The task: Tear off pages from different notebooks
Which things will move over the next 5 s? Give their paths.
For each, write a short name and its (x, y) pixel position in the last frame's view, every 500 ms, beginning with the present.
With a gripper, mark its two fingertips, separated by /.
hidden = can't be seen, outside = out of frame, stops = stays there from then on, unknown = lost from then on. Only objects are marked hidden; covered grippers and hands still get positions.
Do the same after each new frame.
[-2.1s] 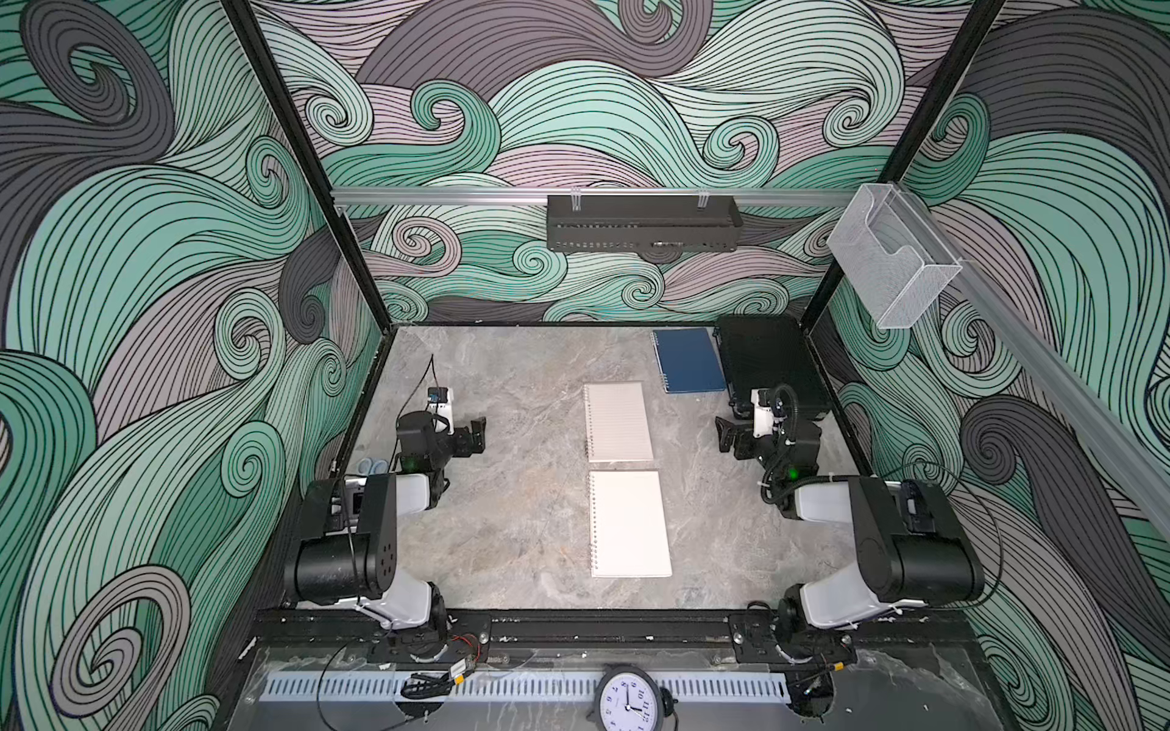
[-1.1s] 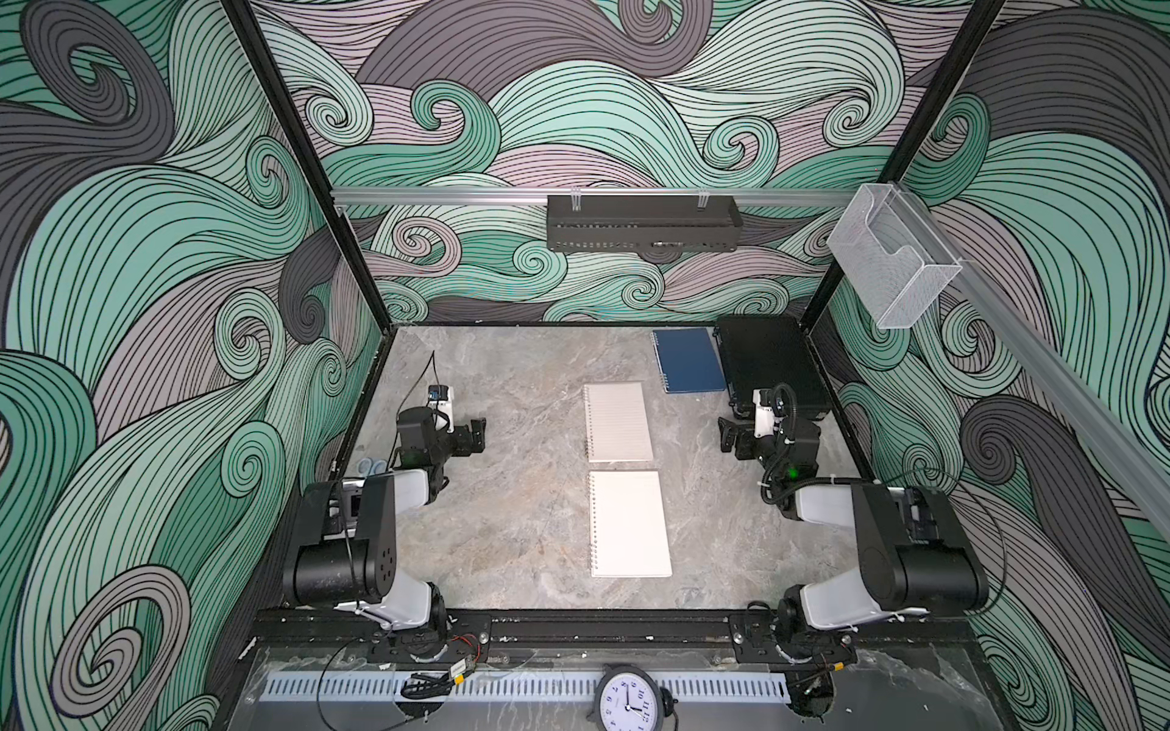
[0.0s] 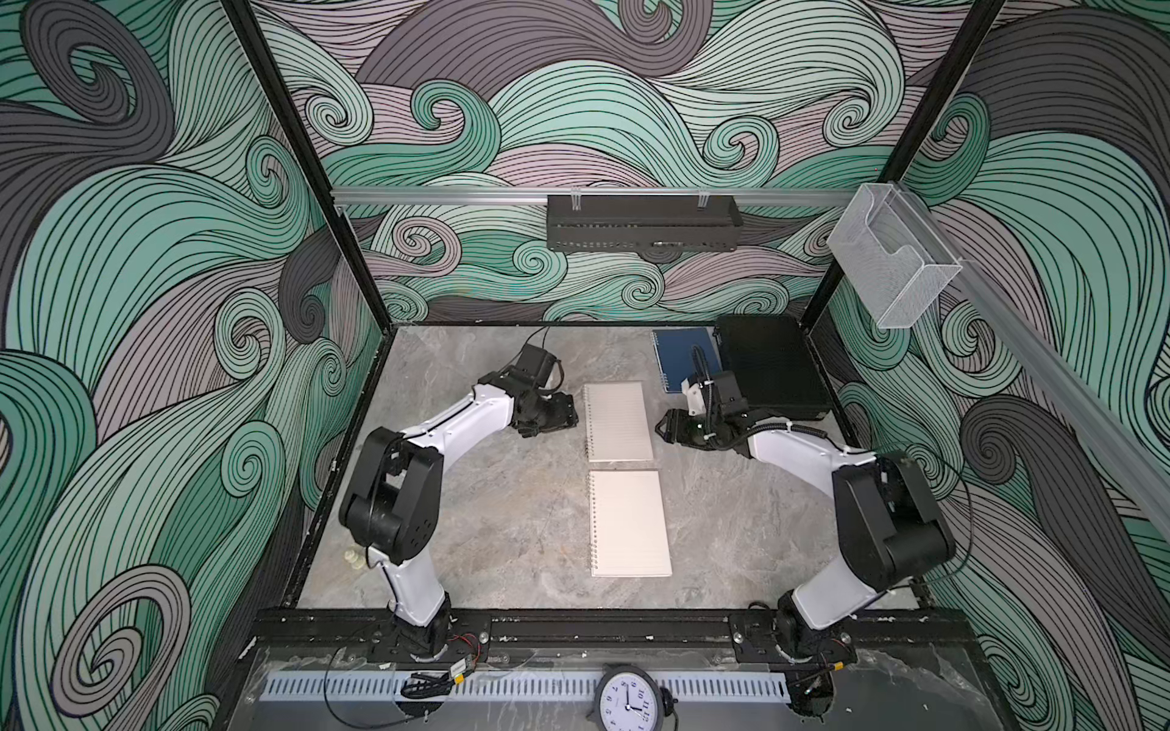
robot's left gripper: (546, 429)/(575, 422) (572, 425)/(592, 420) (586, 431)/(598, 427) (594, 433)/(603, 430) (524, 403)/(541, 394) (496, 402)/(517, 393) (517, 419)/(539, 410) (543, 427)/(565, 420) (548, 407)/(570, 402) (570, 391)/(594, 391) (598, 410)/(628, 418)
robot's right gripper: (657, 430)/(679, 435) (639, 414)/(657, 420) (634, 414)/(650, 420) (628, 405)/(642, 410) (577, 410)/(598, 412) (571, 413)/(597, 411) (622, 411)/(645, 413) (627, 430)/(653, 431) (617, 445)/(642, 444) (621, 441)/(647, 442) (657, 436)/(682, 443)

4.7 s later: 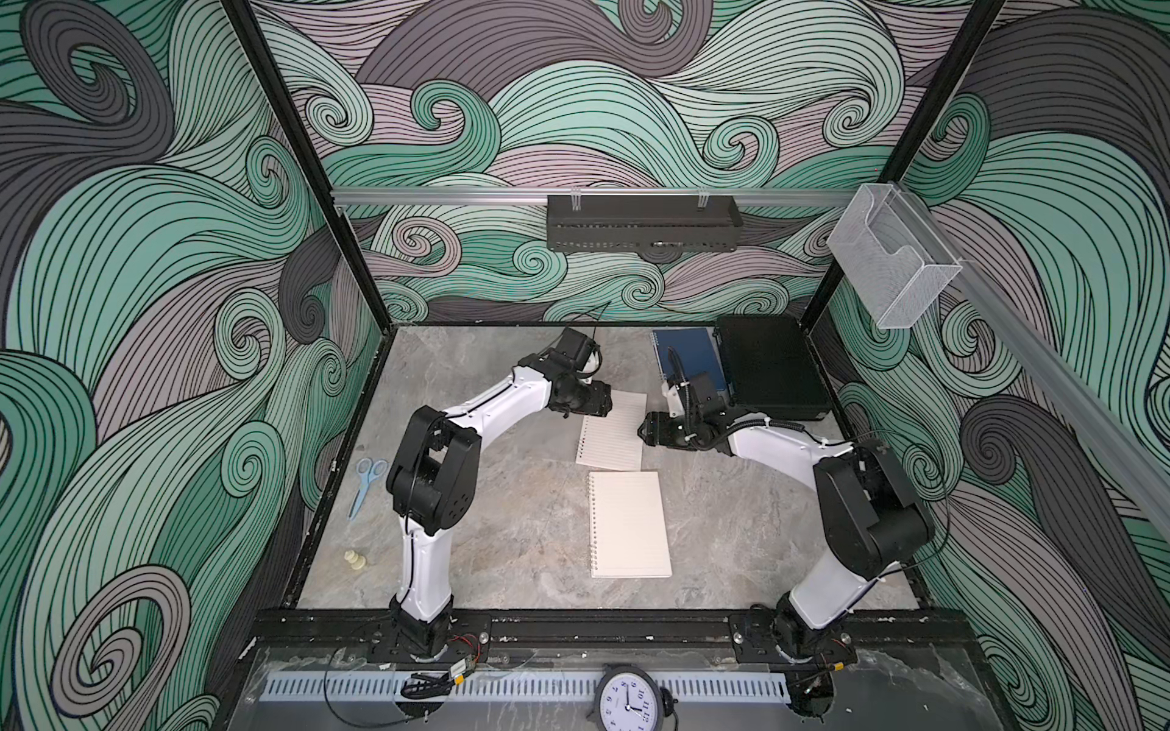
robot's left gripper: (583, 403)/(610, 406) (601, 414)/(629, 424) (591, 425)/(627, 441) (598, 430)/(623, 443) (599, 434)/(614, 440) (601, 437)/(602, 438) (600, 428)/(616, 434) (591, 426)/(627, 437) (599, 435)/(635, 451) (605, 442)/(627, 453) (607, 445)/(612, 447)

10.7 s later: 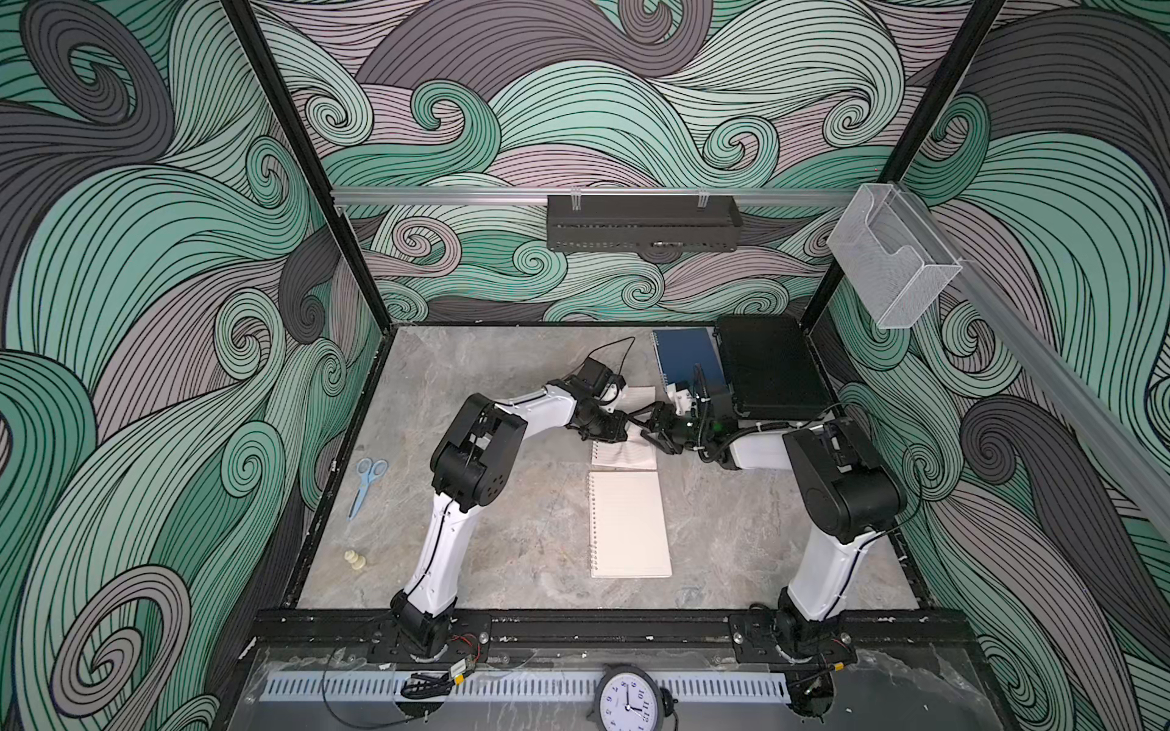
robot's right gripper: (629, 417)/(641, 433) (633, 413)/(646, 428) (642, 437)/(657, 452) (641, 441)/(657, 455) (638, 446)/(655, 461) (636, 446)/(652, 460) (632, 444)/(648, 458) (631, 441)/(647, 458) (631, 437)/(646, 457) (631, 429)/(645, 449) (628, 425)/(643, 444)

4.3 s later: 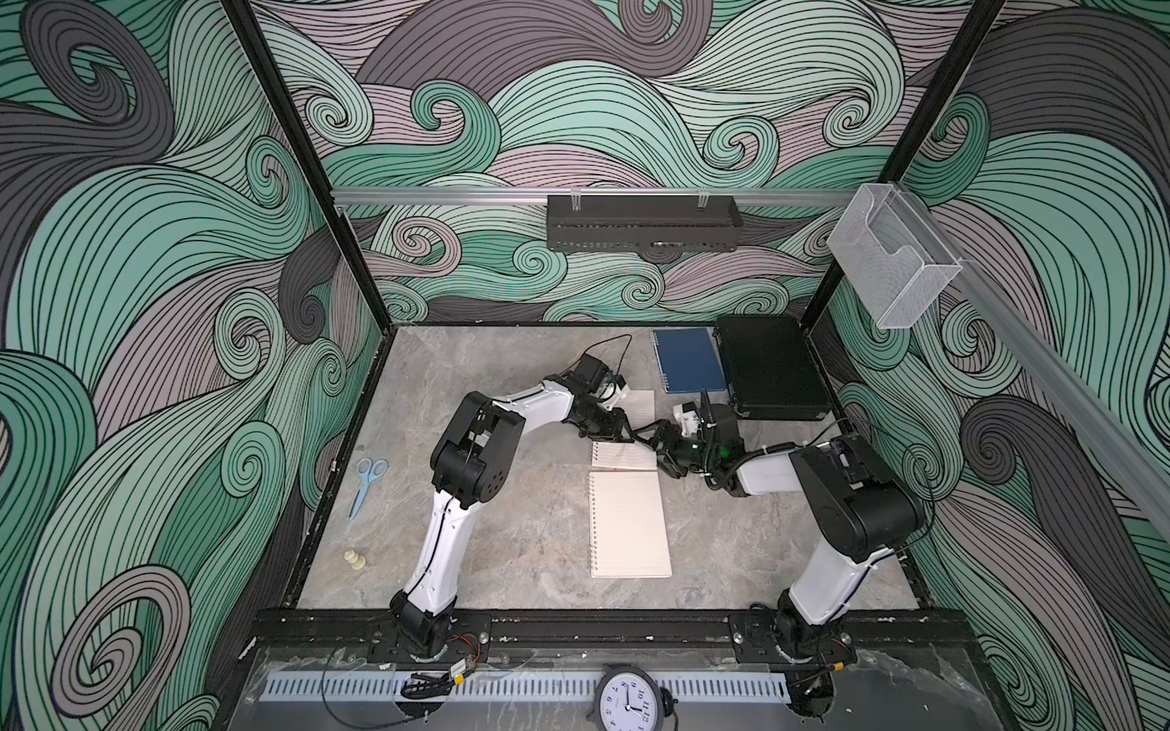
robot's left gripper: (621, 440)/(632, 441) (622, 442)/(627, 443) (623, 444)/(626, 444) (621, 441)/(624, 441) (616, 428)/(622, 428) (603, 412)/(618, 411) (573, 410)/(587, 408) (576, 419)/(590, 416) (577, 400)/(591, 397) (571, 384)/(584, 382) (568, 385)/(580, 385)
robot's right gripper: (632, 435)/(646, 455) (630, 426)/(644, 446) (628, 422)/(643, 442) (628, 406)/(641, 420) (628, 400)/(639, 409) (628, 401)/(638, 410) (626, 396)/(637, 404) (626, 389)/(635, 394) (629, 386)/(633, 388) (627, 383)/(628, 383) (618, 388)/(618, 388)

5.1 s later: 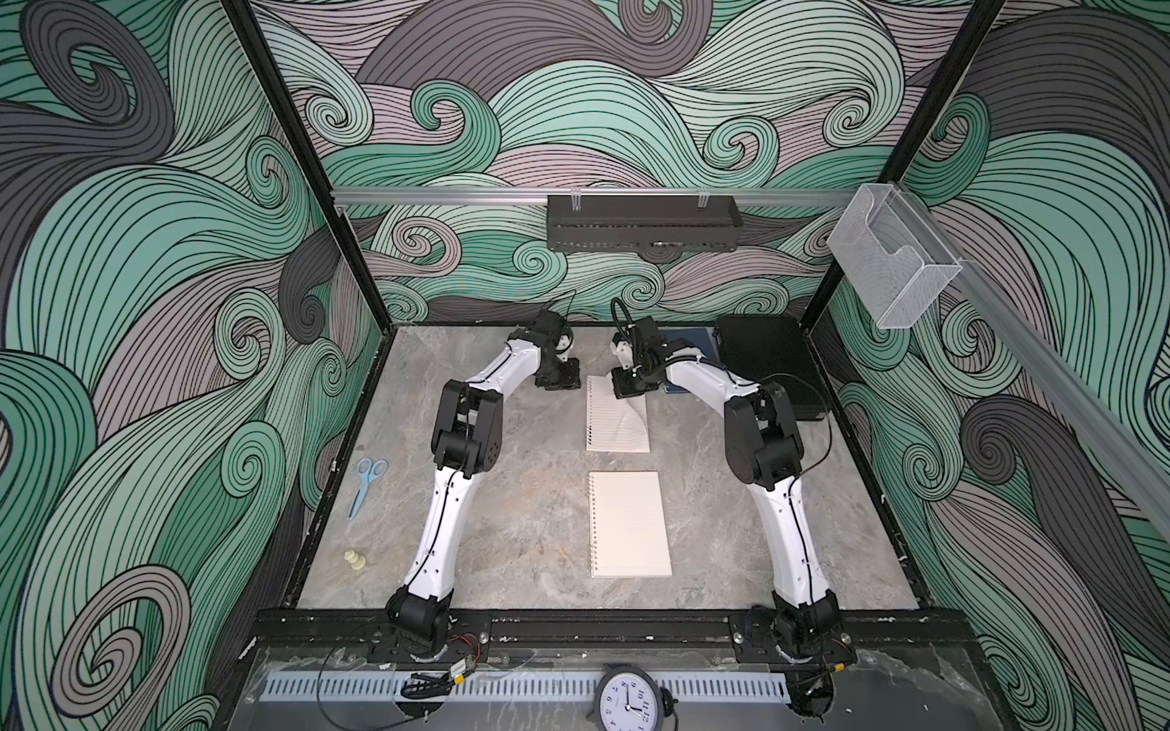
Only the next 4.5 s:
pinkish-white notebook page: (618, 413) (618, 413) (618, 413) (618, 413) (618, 413) (618, 413) (616, 413) (585, 418) (566, 458) (547, 497)
robot's right gripper: (616, 390)/(617, 390) (616, 374)/(621, 373) (624, 378)/(625, 378) (620, 378)/(621, 378) (608, 379)/(609, 379) (603, 381)/(604, 381) (591, 389)/(592, 388) (558, 429)/(558, 429) (537, 501)/(537, 500) (531, 501)/(531, 500)

